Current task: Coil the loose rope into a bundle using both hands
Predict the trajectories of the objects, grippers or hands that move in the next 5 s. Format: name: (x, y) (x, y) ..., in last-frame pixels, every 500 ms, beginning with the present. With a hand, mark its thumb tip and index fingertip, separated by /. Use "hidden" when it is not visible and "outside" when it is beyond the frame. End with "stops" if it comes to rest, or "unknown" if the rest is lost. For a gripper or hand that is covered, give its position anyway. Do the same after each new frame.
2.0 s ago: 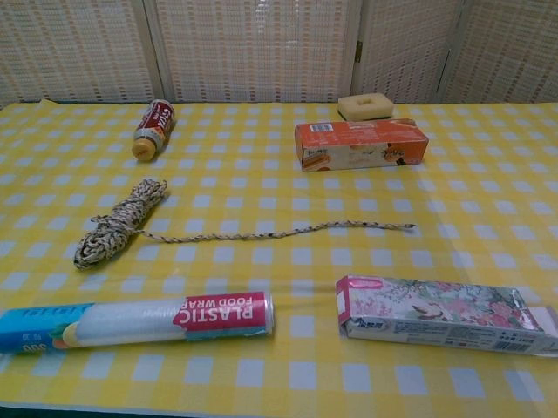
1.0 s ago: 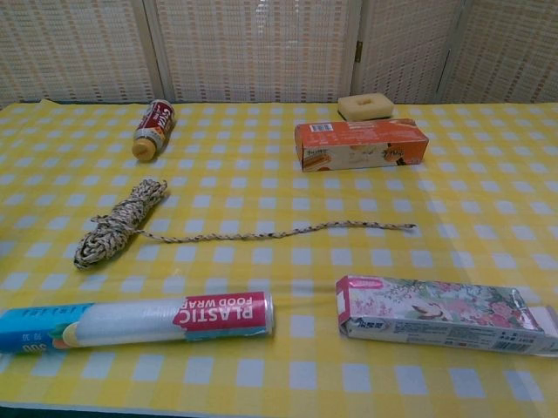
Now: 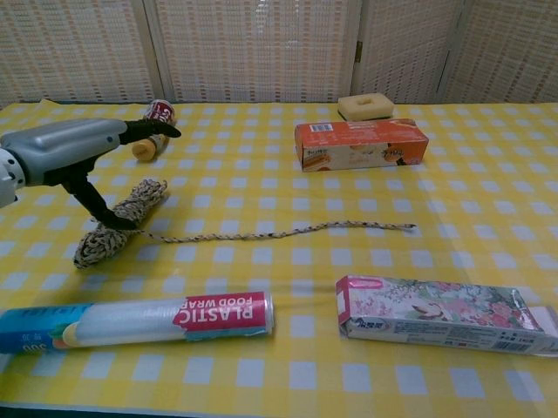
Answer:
speckled braided rope: (127, 223) (127, 223) (120, 213) (120, 216) (122, 213) (128, 206) (140, 193) (144, 186) (145, 187) (145, 190) (143, 192)
left robot hand: (134, 226)/(179, 134) (137, 249)/(174, 167) (91, 241)/(119, 168) (98, 245)/(114, 202) (103, 230)/(111, 200) (110, 221)/(116, 193) (117, 211)/(128, 179) (121, 206)/(133, 171) (123, 207)/(134, 172) (122, 211)/(134, 176) (120, 212)/(132, 178)
right robot hand: outside outside outside outside outside outside (551, 165)/(521, 132) (430, 188)/(410, 165) (367, 214)/(355, 198) (350, 228)/(344, 218) (345, 230)/(342, 221)

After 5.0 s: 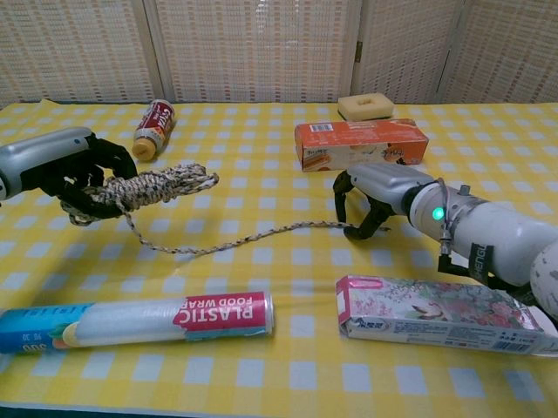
speckled braided rope: (143, 192) (141, 192) (139, 179) (166, 141) (230, 155) (240, 162) (221, 126) (180, 60) (168, 17) (201, 30) (244, 77)
left robot hand: (120, 212)/(132, 178) (119, 212)/(130, 179) (117, 199)/(127, 165) (141, 161)/(153, 123) (195, 178)/(217, 136) (218, 182)/(233, 147) (210, 144)/(206, 116) (176, 74)/(158, 56) (166, 22)/(147, 13) (192, 41)/(181, 11) (220, 100)/(223, 55)
right robot hand: (345, 230)/(342, 221) (343, 228)/(341, 221) (342, 223)/(342, 217) (334, 173)/(334, 167) (283, 79)/(287, 73) (240, 29)/(244, 23) (257, 51)/(261, 45) (310, 112)/(313, 106) (333, 130)/(337, 125) (315, 114)/(319, 109) (288, 86)/(292, 81)

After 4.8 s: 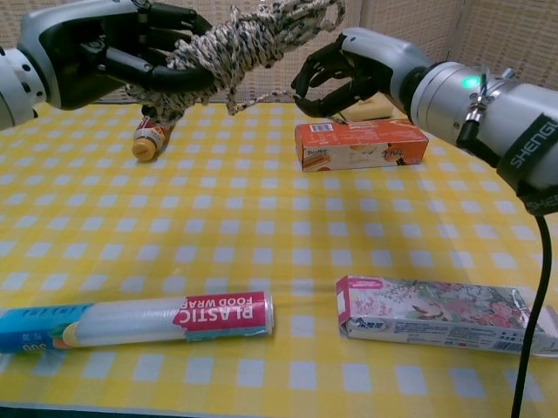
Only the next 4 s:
speckled braided rope: (234, 52) (260, 113) (243, 126) (224, 115) (203, 73) (185, 41) (166, 32) (154, 36) (150, 40)
left robot hand: (213, 77)/(210, 30) (232, 135)/(242, 91) (221, 146)/(226, 108) (209, 134)/(206, 100) (193, 88)/(181, 58) (174, 53)/(158, 23) (158, 42)/(143, 9) (145, 50)/(134, 12) (141, 57)/(131, 17)
right robot hand: (296, 99)/(300, 95) (276, 65)/(280, 61) (256, 60)/(260, 56) (249, 65)/(253, 60) (265, 77)/(269, 71) (293, 72)/(301, 43) (381, 71)/(379, 0) (481, 84)/(457, 1) outside

